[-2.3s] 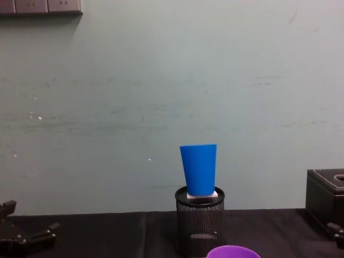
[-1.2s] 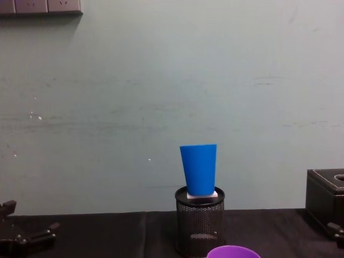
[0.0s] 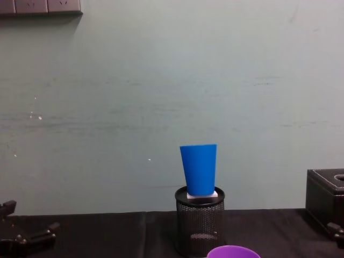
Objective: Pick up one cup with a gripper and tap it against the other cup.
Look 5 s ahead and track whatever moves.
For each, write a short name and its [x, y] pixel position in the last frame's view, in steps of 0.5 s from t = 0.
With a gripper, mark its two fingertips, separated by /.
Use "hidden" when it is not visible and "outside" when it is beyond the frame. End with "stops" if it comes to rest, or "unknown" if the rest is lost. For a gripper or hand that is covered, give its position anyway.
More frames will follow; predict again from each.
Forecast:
purple plastic cup: [234, 254] [234, 254] [234, 254] [234, 254] [234, 254] [234, 254] [234, 254] [234, 254] [234, 254] [234, 253] [232, 236]
robot's right gripper: [332, 230]/outside [332, 230]/outside [332, 230]/outside [332, 227]/outside [329, 227]/outside outside outside outside/[241, 249] outside/[239, 249] outside/[238, 250] outside/[232, 239]

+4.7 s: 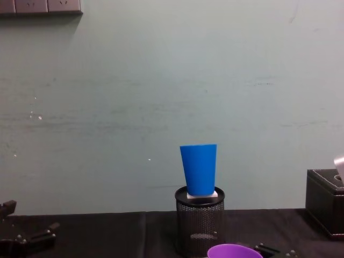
purple plastic cup: [235, 253] [230, 225] [226, 197] [220, 185] stops
robot's right gripper: outside/[235, 252] [207, 240]/[231, 218] [202, 182]/[226, 167] [195, 165]/[220, 153] stops

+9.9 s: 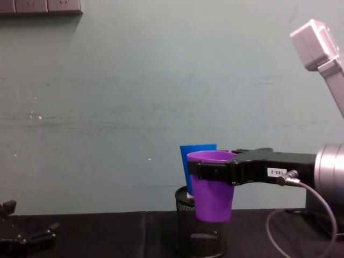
purple plastic cup: [212, 185] [210, 174] [206, 166] [203, 167] [199, 168] [195, 167] [190, 166] [188, 165] [190, 165] stops
blue plastic cup: [199, 169] [199, 169] [196, 162] [190, 163] [187, 165] [191, 166] [195, 167] [198, 167] stops
robot's right gripper: [190, 167]/[215, 157] [190, 159]/[214, 150] [187, 150]/[211, 144] [185, 147]/[208, 143] [180, 153]/[203, 148] [174, 156]/[197, 151] [170, 149]/[194, 145] [169, 148]/[192, 143] [172, 146]/[196, 142] stops

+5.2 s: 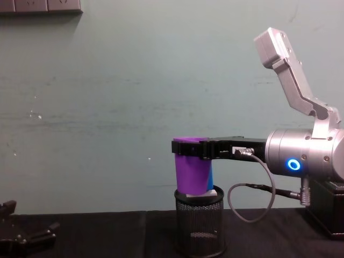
purple plastic cup: [192, 165] [192, 165] [192, 165] [192, 165] [192, 165] [192, 165] [198, 164] [215, 172] [229, 197] [233, 220] [238, 243]
robot's right gripper: [174, 147]/[198, 143] [174, 147]/[198, 143] [174, 147]/[198, 143] [174, 147]/[198, 143] [174, 147]/[198, 143] [174, 147]/[198, 143] [176, 146]/[199, 141] [194, 146]/[218, 139] [209, 184]/[234, 174] [218, 223]/[243, 208] [214, 251]/[240, 232]

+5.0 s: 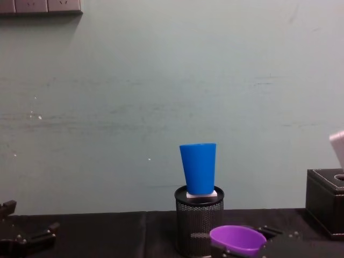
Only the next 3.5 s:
purple plastic cup: [238, 243] [237, 248] [237, 251] stops
robot's right gripper: [214, 251]/[240, 232] outside/[238, 241] outside/[243, 237] [223, 207]/[261, 189] [279, 213]/[323, 203] [279, 218]/[323, 208] stops

